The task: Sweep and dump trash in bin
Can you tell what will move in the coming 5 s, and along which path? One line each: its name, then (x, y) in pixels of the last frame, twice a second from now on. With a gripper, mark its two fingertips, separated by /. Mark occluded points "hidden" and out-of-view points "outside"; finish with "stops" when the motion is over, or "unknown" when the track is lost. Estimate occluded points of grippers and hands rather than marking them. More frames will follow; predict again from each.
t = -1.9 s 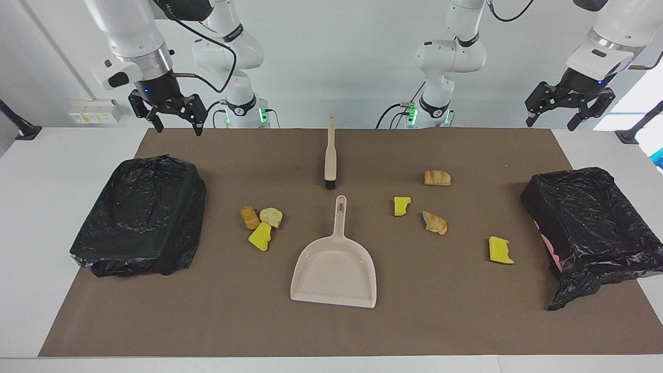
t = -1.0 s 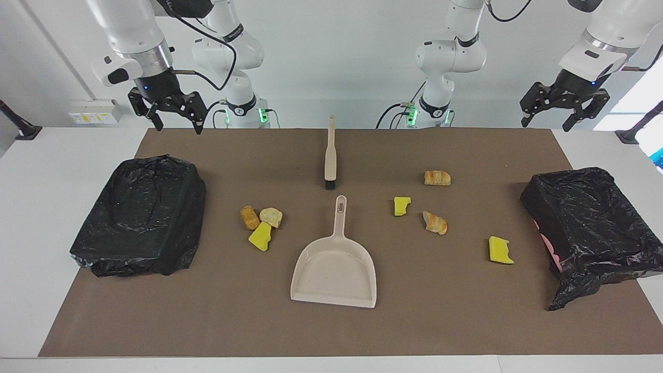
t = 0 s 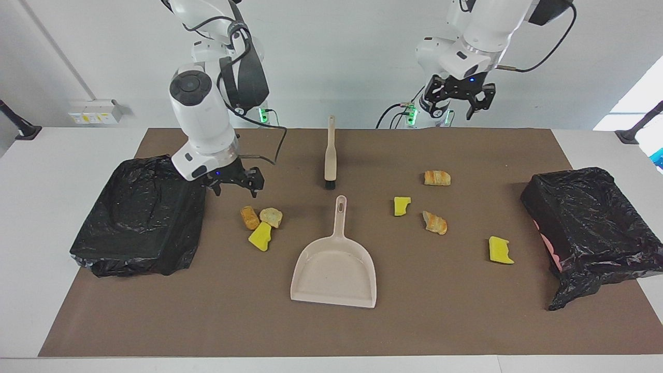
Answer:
beige dustpan: (335, 265) (335, 265) (335, 265) (335, 265) (335, 265) (336, 268) (341, 269) (340, 245) (341, 218) (344, 206) (348, 204)
beige hand brush: (330, 157) (330, 157) hidden hidden hidden hidden (364, 161) (430, 188) (492, 216) (522, 229) (523, 235)
robot's left gripper: (436, 112)/(470, 117) (380, 110)/(409, 114) (342, 123)/(367, 126) (322, 130)/(346, 133) (318, 133)/(341, 135) (330, 136)/(338, 137) (350, 133)/(357, 133) (412, 157)/(420, 156) (476, 189)/(484, 188) (512, 205)/(520, 204) (518, 209)/(527, 210)
robot's right gripper: (219, 191)/(252, 193) (253, 213)/(285, 216) (311, 222)/(341, 227) (324, 218)/(354, 222) (328, 220)/(350, 223) (335, 222)/(344, 222) (326, 230)/(337, 229) (315, 212)/(325, 208) (301, 190)/(307, 183) (307, 186)/(311, 178) (309, 186)/(313, 178)

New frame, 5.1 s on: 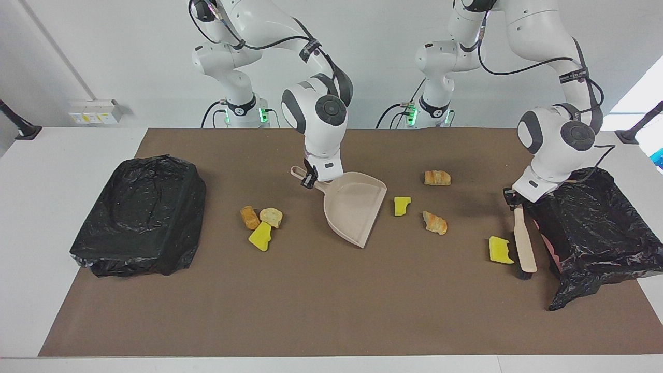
beige dustpan: (349, 204) (353, 202) (353, 202) (352, 203) (349, 202) (348, 201) (352, 201) (359, 198) (362, 195) stops
beige hand brush: (522, 236) (492, 222) (465, 210) (434, 199) (407, 192) (392, 189) (398, 179) (424, 166) (446, 162) (446, 164) (430, 178)
small yellow-green sponge piece: (402, 205) (402, 205) (402, 205) (390, 203) (369, 200) (354, 198) (353, 196) (361, 193) stops
yellow sponge piece: (500, 250) (478, 238) (454, 228) (426, 220) (399, 214) (381, 212) (378, 205) (388, 193) (389, 188) stops
tapered croissant piece: (435, 223) (435, 223) (429, 220) (407, 213) (381, 208) (364, 208) (361, 206) (369, 203) (373, 199) stops
striped croissant piece: (437, 178) (437, 178) (437, 178) (437, 178) (437, 178) (437, 178) (437, 178) (437, 178) (437, 178) (429, 180) (415, 185)
robot's left gripper: (513, 208)/(521, 208) (482, 197)/(490, 198) (448, 187)/(456, 186) (419, 180)/(426, 178) (384, 168)/(390, 167) (376, 169)/(383, 169) (389, 141)/(396, 141) (415, 140)/(421, 137) (431, 140)/(437, 135) (428, 144)/(434, 140) (404, 169)/(410, 166)
robot's right gripper: (310, 186)/(315, 179) (315, 184)/(320, 177) (315, 184)/(319, 177) (315, 184)/(319, 177) (311, 182)/(316, 175) (311, 181)/(316, 175) (313, 180)/(318, 174) (324, 179)/(329, 172) stops

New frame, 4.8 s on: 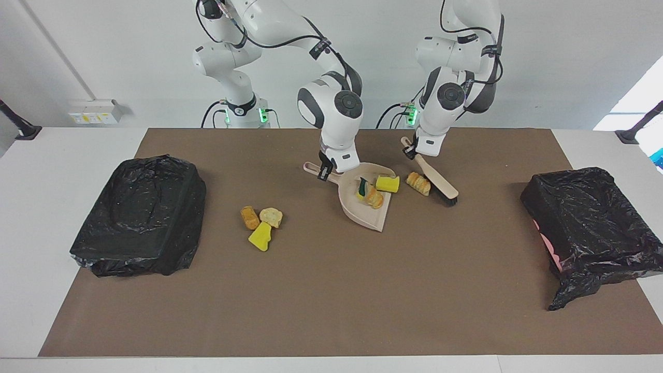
beige hand brush: (432, 174) (427, 184) (410, 199) (419, 183) (427, 177) (409, 172) (397, 171) (392, 174) (403, 177) (424, 194) (404, 189)
small yellow-green sponge piece: (363, 189) (363, 189) (363, 189) (362, 188) (362, 188) (360, 188) (358, 188) (349, 190) (347, 191) (352, 193) (352, 193)
yellow sponge piece: (387, 184) (387, 184) (384, 183) (383, 180) (383, 179) (382, 179) (378, 180) (368, 180) (379, 187) stops
striped croissant piece: (418, 183) (409, 187) (405, 188) (403, 189) (403, 189) (399, 190) (391, 192) (378, 200) (390, 207) stops
robot's left gripper: (412, 158)/(418, 155) (395, 176)/(401, 173) (384, 181)/(390, 178) (402, 161)/(409, 158) (411, 149)/(418, 147) (394, 150)/(401, 149) (377, 149)/(384, 149) (382, 149)/(389, 150) (394, 152)/(401, 153) (420, 170)/(427, 171) (405, 166)/(412, 167)

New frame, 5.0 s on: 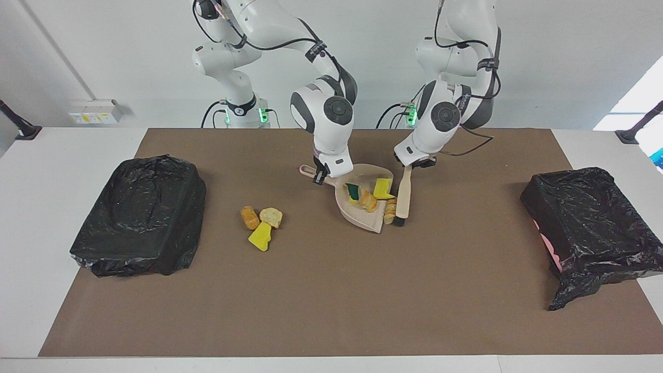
beige dustpan: (358, 194) (358, 194) (358, 195) (358, 196) (355, 199) (333, 206) (284, 218) (207, 214) (117, 191) (105, 185) (104, 187)
beige hand brush: (404, 189) (390, 177) (379, 171) (394, 163) (403, 157) (394, 146) (370, 129) (355, 127) (353, 136) stops
small yellow-green sponge piece: (352, 193) (347, 195) (345, 196) (344, 197) (340, 200) (315, 206) (265, 213) (189, 207) (101, 185) (100, 187) (125, 187)
yellow sponge piece: (383, 189) (374, 185) (366, 183) (365, 185) (362, 189) (342, 196) (295, 204) (220, 200) (136, 179) (141, 178) (142, 179)
tapered croissant piece: (368, 200) (360, 200) (356, 201) (355, 203) (351, 206) (326, 213) (272, 221) (194, 215) (108, 195) (115, 199) (133, 203)
striped croissant piece: (391, 210) (378, 206) (375, 207) (374, 208) (371, 210) (347, 219) (293, 231) (213, 229) (129, 207) (138, 208) (152, 213)
robot's left gripper: (405, 166)/(412, 167) (387, 155)/(394, 157) (381, 148)/(388, 151) (396, 137)/(404, 139) (392, 132)/(400, 131) (378, 118)/(385, 117) (350, 107)/(357, 106) (345, 111)/(351, 111) (344, 117)/(351, 116) stops
robot's right gripper: (320, 182)/(323, 175) (320, 182)/(323, 175) (320, 182)/(324, 175) (320, 183)/(323, 176) (309, 186)/(314, 179) (276, 187)/(282, 180) (210, 190)/(219, 183) (125, 183)/(135, 176) (61, 162)/(71, 154) (47, 170)/(52, 161) (46, 170)/(50, 159)

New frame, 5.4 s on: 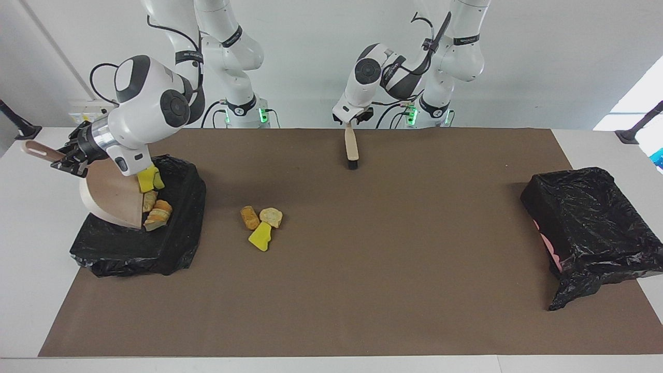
beige dustpan: (105, 190) (94, 189) (153, 179) (230, 194) (278, 221) (326, 235) (359, 243) (370, 240) stops
robot's left gripper: (341, 124)/(357, 124) (368, 153)/(395, 154) (424, 177)/(455, 181) (474, 158)/(513, 159) (490, 132)/(529, 134) (505, 126)/(543, 131) (507, 127)/(547, 131) (508, 127)/(547, 130) (506, 126)/(545, 129) (507, 127)/(547, 131) (484, 147)/(525, 153)
robot's right gripper: (56, 166)/(60, 155) (52, 160)/(55, 148) (122, 141)/(128, 133) (194, 151)/(203, 146) (254, 177)/(265, 175) (326, 190)/(336, 190) (353, 201)/(362, 201) (361, 199)/(370, 199) (353, 196)/(379, 195) (333, 160)/(363, 160) (338, 126)/(364, 125)

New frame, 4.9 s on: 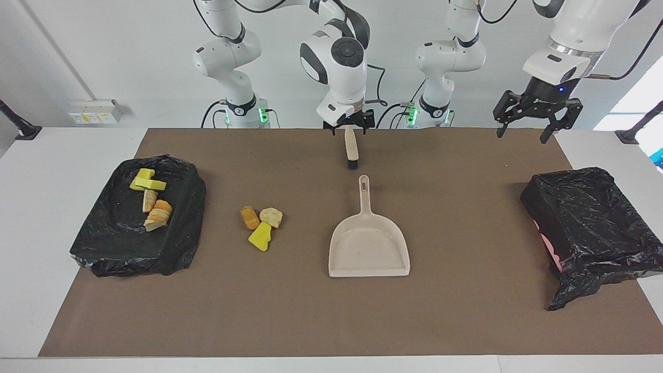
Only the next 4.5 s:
beige hand brush: (350, 139) (350, 139) (350, 139) (350, 139) (349, 140) (324, 157) (295, 173) (243, 204) (246, 216) (269, 214)
golden-brown bread piece: (250, 217) (250, 217) (250, 217) (250, 217) (250, 217) (250, 217) (250, 217) (250, 217) (259, 215) (283, 211)
pale bread piece: (271, 217) (271, 217) (271, 217) (271, 217) (271, 217) (271, 217) (271, 217) (271, 217) (276, 216) (300, 210)
yellow sponge piece: (261, 236) (261, 236) (261, 236) (261, 236) (261, 236) (261, 236) (261, 236) (261, 236) (269, 235) (292, 232)
robot's left gripper: (500, 137)/(541, 142) (442, 174)/(479, 182) (378, 196)/(410, 203) (358, 202)/(387, 206) (359, 202)/(387, 204) (357, 200)/(383, 203) (359, 199)/(375, 201) (361, 198)/(372, 200) (383, 198)/(393, 201) (405, 195)/(412, 201)
robot's right gripper: (336, 133)/(363, 132) (341, 121)/(364, 121) (337, 111)/(359, 111) (339, 115)/(357, 114) (346, 118)/(352, 117) (326, 133)/(333, 133) (269, 157)/(277, 158) (210, 181)/(219, 180) (234, 186)/(242, 185) (278, 179)/(285, 178)

